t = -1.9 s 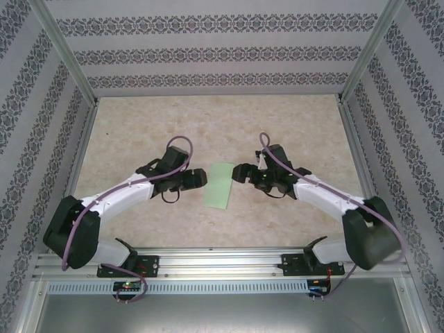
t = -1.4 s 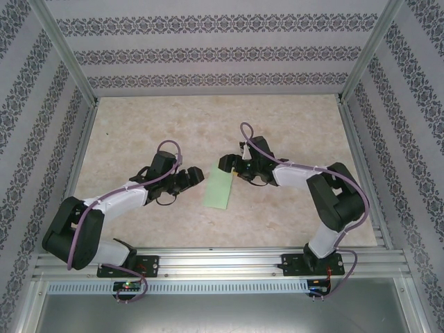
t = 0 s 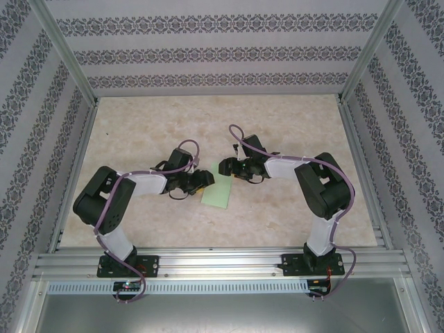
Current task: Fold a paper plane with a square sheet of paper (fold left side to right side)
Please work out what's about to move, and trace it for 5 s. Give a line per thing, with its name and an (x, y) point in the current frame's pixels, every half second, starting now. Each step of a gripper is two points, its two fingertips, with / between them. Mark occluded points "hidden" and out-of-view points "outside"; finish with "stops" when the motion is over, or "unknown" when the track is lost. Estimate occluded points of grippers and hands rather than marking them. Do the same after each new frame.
robot's left gripper: (206, 188)/(214, 183) (210, 186)/(212, 184) (209, 184)/(212, 183) (210, 186)/(210, 186) (210, 187)/(210, 187) (210, 187)/(211, 187) (210, 188)/(211, 187) (208, 189)/(211, 188) (200, 177)/(205, 174) (222, 169)/(226, 167) (222, 176)/(226, 174)
robot's right gripper: (220, 172)/(231, 174) (219, 171)/(231, 174) (220, 172)/(232, 174) (225, 170)/(239, 170) (210, 216)/(221, 201) (203, 211)/(211, 195) (206, 204)/(209, 199) (208, 202)/(208, 202) stops

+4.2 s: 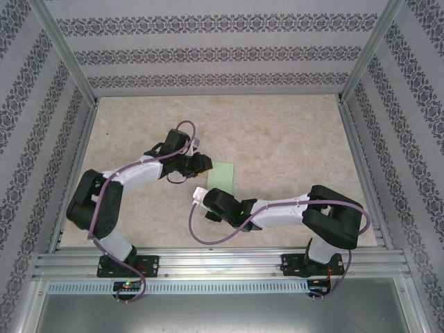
robot's left gripper: (208, 170)/(212, 168) (222, 172)/(226, 170) (222, 176)/(226, 174) stops
robot's right gripper: (208, 200)/(208, 200) (208, 201)/(208, 201) (210, 201)/(210, 201) (218, 193)/(218, 193) (225, 191)/(225, 191) (225, 193)/(225, 193) (225, 187)/(225, 187) (225, 189)/(226, 189) stops

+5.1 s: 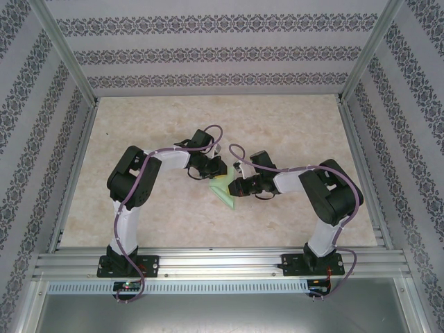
robot's left gripper: (224, 176)/(226, 175) (224, 176)/(226, 175) (224, 176)/(226, 175) (224, 176)/(226, 175) (224, 176)/(226, 175) (223, 176)/(227, 174) (214, 168)/(219, 166) (217, 191)/(221, 190) (221, 194)/(224, 192) (219, 197)/(222, 195) (219, 196)/(223, 195)

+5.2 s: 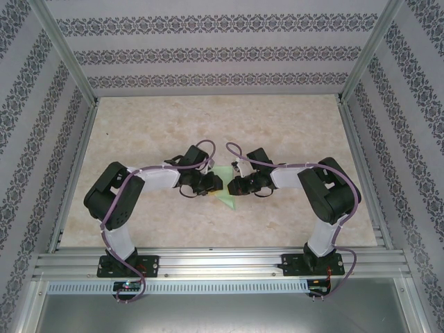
robot's left gripper: (217, 191)/(222, 189) (221, 178)/(226, 176) (221, 177)/(225, 176) (221, 177)/(225, 176) (221, 177)/(224, 176) (221, 177)/(224, 176) (219, 177)/(224, 176) (210, 181)/(215, 180) (220, 191)/(225, 190) (220, 194)/(224, 192) (219, 196)/(224, 194)

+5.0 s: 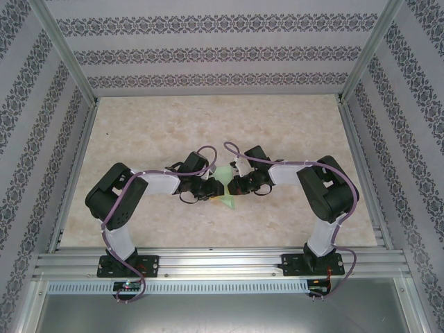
robot's right gripper: (227, 193)/(228, 193) (228, 187)/(233, 186) (228, 199)/(232, 199) (223, 207)/(227, 207) (224, 209)/(228, 208) (225, 209)/(229, 209) (225, 210)/(229, 209) (227, 210)/(230, 210) stops

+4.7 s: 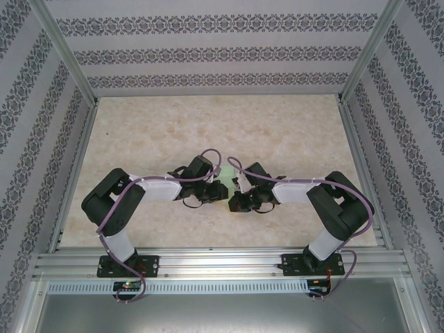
robot's left gripper: (225, 198)/(228, 197) (224, 199)/(227, 198) (214, 183)/(217, 182) (209, 174)/(213, 173) (219, 196)/(223, 195) (221, 194)/(224, 194) (221, 194)/(225, 194) (221, 194)/(225, 194) (221, 194)/(224, 194) (221, 194)/(225, 193) (215, 175)/(226, 173)
robot's right gripper: (229, 211)/(229, 211) (229, 211)/(229, 211) (229, 211)/(230, 211) (229, 211)/(230, 211) (229, 211)/(230, 211) (229, 210)/(230, 210) (227, 202)/(229, 202) (226, 204)/(227, 205) (227, 205)/(229, 206) (237, 210)/(239, 211) (236, 191)/(246, 193)

